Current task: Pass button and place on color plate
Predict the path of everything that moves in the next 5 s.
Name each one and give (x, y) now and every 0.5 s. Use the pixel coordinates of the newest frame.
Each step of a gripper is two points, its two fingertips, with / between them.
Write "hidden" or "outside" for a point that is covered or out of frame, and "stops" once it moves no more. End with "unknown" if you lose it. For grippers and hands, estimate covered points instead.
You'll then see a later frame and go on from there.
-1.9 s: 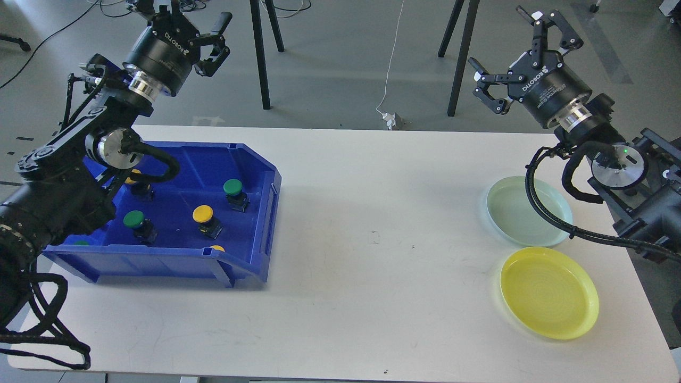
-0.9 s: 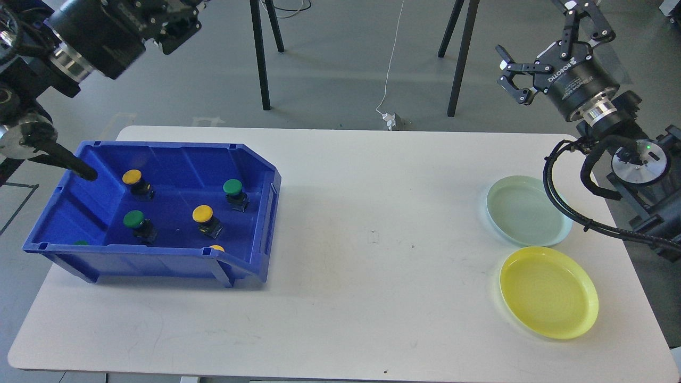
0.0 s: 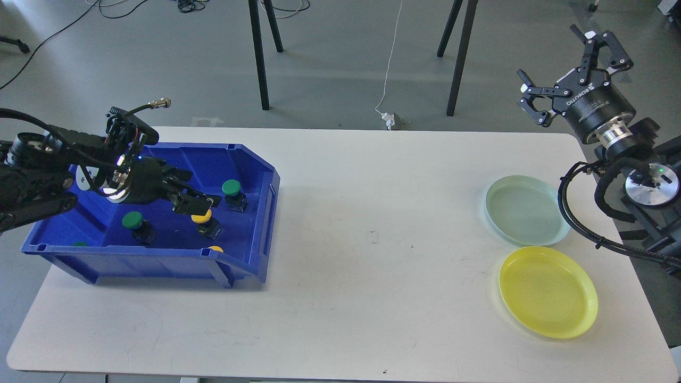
yellow push button: (205, 221) (205, 221) (205, 221) (205, 220) (209, 188) (350, 106) (376, 111) (381, 113) (381, 113) (420, 137) (469, 169)
robot's left gripper: (210, 199)/(182, 177) (212, 217)/(186, 199) (206, 222)/(186, 208) (197, 218)/(190, 214) (198, 192)/(197, 192) (314, 112)/(314, 113) (360, 116)/(359, 117) (361, 116)/(360, 117) (361, 117)/(360, 118) (362, 116)/(361, 118) (361, 100)/(355, 122)
robot's right gripper: (571, 28)/(522, 68) (573, 28)/(524, 69) (573, 35)/(524, 75) (572, 45)/(524, 84) (580, 50)/(532, 89) (554, 34)/(517, 86) (496, 78)/(458, 129) (432, 83)/(406, 134) (409, 86)/(391, 121) (398, 104)/(398, 105) (411, 123)/(411, 123)

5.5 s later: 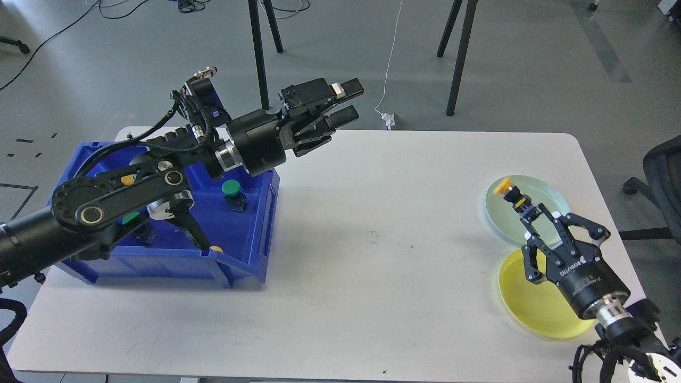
yellow push button: (516, 199) (553, 277) (566, 282) (576, 286) stops
green push button: (139, 227) (139, 227) (139, 227) (139, 227) (139, 227) (143, 228) (145, 228) (170, 201) (264, 134) (345, 108) (374, 108)
robot's left gripper: (357, 95)/(352, 119) (267, 121)/(249, 126) (168, 198)/(144, 188) (139, 222)/(114, 211) (134, 222)/(113, 213) (138, 223)/(125, 218) (136, 226)/(131, 224) (128, 213)/(124, 211) (192, 118)/(189, 118) (344, 107)/(343, 111) (347, 105)/(346, 109)
robot's right gripper: (530, 208)/(530, 208) (574, 286)/(554, 297) (631, 241)/(574, 259) (667, 201)/(601, 218) (667, 204)/(601, 221) (665, 207)/(600, 224) (665, 210)/(600, 227) (665, 213)/(600, 229) (652, 197)/(592, 221) (573, 104)/(526, 145) (444, 72)/(414, 120)

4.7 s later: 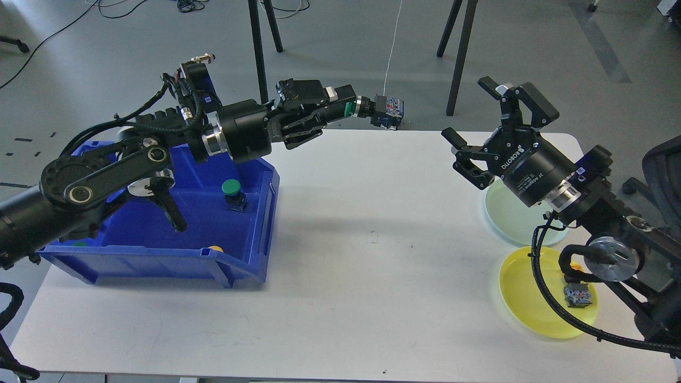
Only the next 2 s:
green push button: (375, 110) (373, 107) (372, 107) (374, 103) (454, 123)
robot's left gripper: (349, 106)/(348, 110) (347, 104)/(346, 108) (347, 104)/(346, 108) (345, 96)/(341, 114) (329, 69)/(328, 108)
robot's right gripper: (487, 83)/(452, 130) (413, 86)/(390, 135) (388, 94)/(375, 124) (374, 100)/(373, 103) (445, 93)/(445, 93)

